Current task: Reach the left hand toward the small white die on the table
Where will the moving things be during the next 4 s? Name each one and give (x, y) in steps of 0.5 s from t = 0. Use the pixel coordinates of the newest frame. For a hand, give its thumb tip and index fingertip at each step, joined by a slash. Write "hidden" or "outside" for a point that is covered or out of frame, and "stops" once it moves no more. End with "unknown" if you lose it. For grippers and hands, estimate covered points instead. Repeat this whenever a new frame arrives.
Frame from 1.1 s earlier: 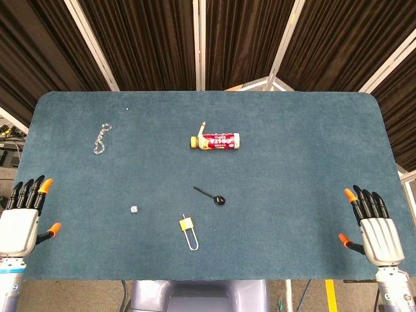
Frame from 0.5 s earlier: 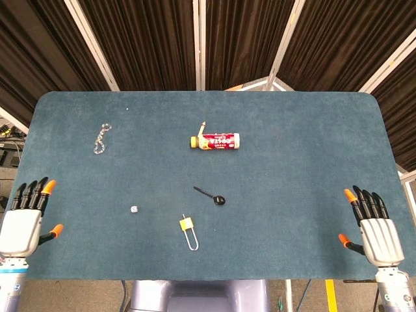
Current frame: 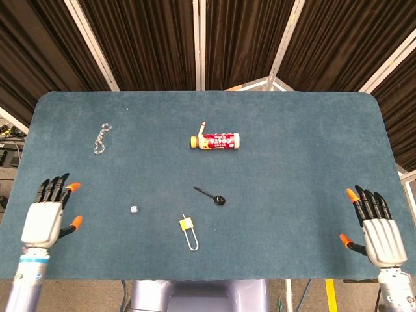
small white die: (134, 209) (134, 209) (134, 209) (134, 209) (135, 206) (135, 196) (139, 186) hidden (105, 162)
left robot hand: (81, 218)/(79, 185) (113, 214)/(116, 191) (128, 214)/(131, 197) (132, 216)/(134, 202) (134, 210)/(136, 202) (132, 199)/(136, 187) (127, 186)/(130, 155) (102, 206)/(100, 168) (77, 224)/(69, 181)

